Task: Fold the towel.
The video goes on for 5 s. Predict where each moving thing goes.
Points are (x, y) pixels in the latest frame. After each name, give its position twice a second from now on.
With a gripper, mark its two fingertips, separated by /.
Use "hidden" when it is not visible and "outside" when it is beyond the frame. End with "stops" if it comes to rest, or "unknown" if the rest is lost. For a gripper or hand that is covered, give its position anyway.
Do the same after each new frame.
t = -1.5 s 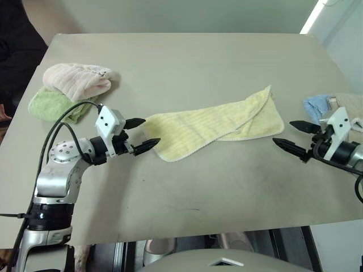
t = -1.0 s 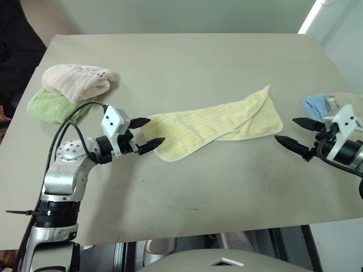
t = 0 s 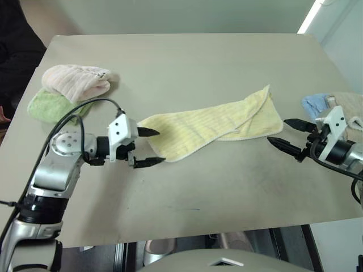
yellow towel: (216, 125) (217, 125) (217, 125) (216, 126) (208, 131) (201, 136) (190, 145) (187, 148) stops
left gripper: (160, 133)/(166, 159) (165, 142)/(168, 159) (170, 151)/(171, 160) (170, 157)/(170, 162) (159, 166)/(158, 171) (147, 174)/(147, 179) (131, 186)/(130, 191) (128, 191)/(127, 197) (127, 192)/(126, 198) (134, 189)/(134, 194) (134, 188)/(134, 193)
right gripper: (283, 121)/(267, 138) (283, 122)/(266, 139) (283, 124)/(265, 141) (282, 123)/(264, 139) (279, 115)/(262, 133) (276, 107)/(260, 128) (279, 98)/(262, 121) (269, 95)/(256, 120) (267, 94)/(255, 120) (258, 101)/(255, 125) (253, 97)/(252, 121)

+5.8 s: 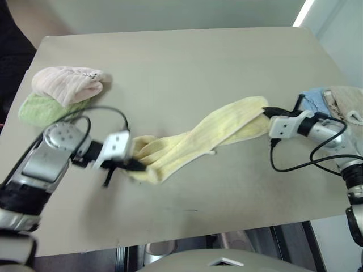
yellow towel: (201, 139) (216, 88) (203, 58) (201, 115) (195, 126) (191, 124) (192, 125) stops
left gripper: (147, 167)/(146, 169) (144, 39)/(145, 42) (114, 26)/(115, 29) (120, 113)/(123, 117) (123, 113)/(126, 116) (126, 101)/(128, 104) (129, 107)/(133, 111) (109, 92)/(125, 104) (116, 106)/(129, 124) (128, 124)/(135, 147) (127, 129)/(131, 143)
right gripper: (263, 108)/(264, 112) (308, 53)/(308, 57) (319, 55)/(316, 59) (296, 118)/(292, 122) (281, 120)/(277, 125) (272, 111)/(268, 114) (268, 108)/(265, 113) (289, 95)/(277, 111) (282, 106)/(270, 127) (266, 122)/(259, 145) (269, 127)/(265, 140)

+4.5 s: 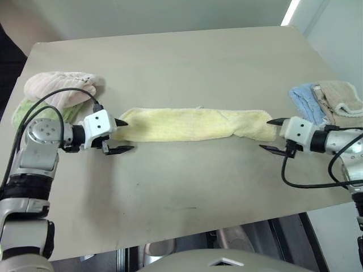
yellow towel: (193, 125) (194, 125) (195, 126) (194, 127) (193, 128) (193, 128) (193, 128) (193, 128) (193, 128) (194, 127) (200, 127)
left gripper: (128, 124)/(135, 147) (127, 129)/(131, 143) (125, 134)/(128, 139) (123, 128)/(128, 144) (118, 122)/(128, 141) (124, 110)/(136, 126) (131, 104)/(144, 118) (134, 103)/(147, 117) (136, 103)/(149, 117) (138, 102)/(150, 117) (138, 101)/(151, 115)
right gripper: (266, 122)/(259, 145) (269, 127)/(265, 140) (271, 131)/(271, 136) (272, 128)/(268, 144) (284, 120)/(272, 135) (283, 129)/(276, 131) (277, 140)/(271, 133) (273, 144)/(267, 133) (269, 146)/(264, 133) (269, 142)/(265, 123) (279, 135)/(276, 122)

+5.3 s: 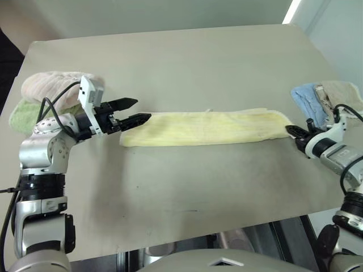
yellow towel: (206, 128) (218, 126) (202, 126) (200, 128) (200, 128) (198, 128) (197, 128) stops
left gripper: (138, 100)/(151, 115) (139, 100)/(153, 115) (142, 102)/(155, 116) (141, 103)/(155, 117) (142, 103)/(156, 117) (145, 115)/(160, 126) (148, 127)/(164, 134) (150, 139)/(166, 141) (152, 148)/(162, 140) (151, 142)/(158, 131) (149, 139)/(152, 131)
right gripper: (288, 131)/(285, 126) (282, 117)/(279, 115) (223, 119)/(220, 122) (214, 128)/(210, 132) (223, 111)/(208, 129) (223, 113)/(213, 125) (224, 116)/(218, 122) (225, 111)/(223, 112) (229, 83)/(226, 85) (229, 82)/(227, 83) (230, 79)/(228, 80)

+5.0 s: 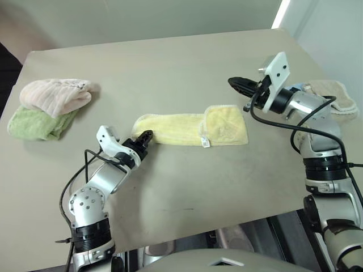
yellow towel: (195, 128) (196, 126) (210, 121) (223, 123) stops
left gripper: (149, 139)/(152, 131) (153, 130)/(153, 127) (189, 111)/(191, 110) (244, 117)/(247, 123) (239, 112)/(248, 130) (213, 98)/(217, 102) (213, 125)/(215, 126) (207, 103)/(210, 104) (190, 104)/(196, 104) (195, 119)/(208, 120) (195, 116)/(206, 118)
right gripper: (230, 79)/(228, 80) (234, 79)/(232, 80) (258, 65)/(255, 66) (287, 51)/(285, 52) (283, 63)/(280, 64) (245, 99)/(242, 101) (231, 122)/(228, 123) (241, 107)/(237, 109) (256, 94)/(246, 101) (263, 91)/(242, 104) (253, 112)/(237, 117)

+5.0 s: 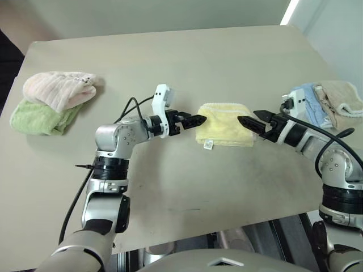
yellow towel: (225, 125) (225, 125) (225, 125) (224, 125) (221, 124) (228, 117) (260, 90) (293, 89) (326, 89) (340, 88) (340, 88)
left gripper: (195, 116)/(206, 118) (191, 107)/(202, 108) (189, 101)/(200, 102) (190, 100)/(201, 101) (190, 100)/(202, 101) (191, 101)/(203, 102) (192, 102)/(204, 103) (191, 103)/(204, 104) (190, 104)/(204, 105) (188, 104)/(202, 104) (185, 103)/(199, 103)
right gripper: (253, 112)/(237, 117) (251, 118)/(235, 121) (254, 126)/(240, 125) (249, 128)/(236, 126) (238, 135)/(226, 131) (242, 124)/(238, 120) (271, 92)/(268, 88) (300, 94)/(297, 89) (330, 97)/(326, 89) (341, 99)/(337, 90) outside

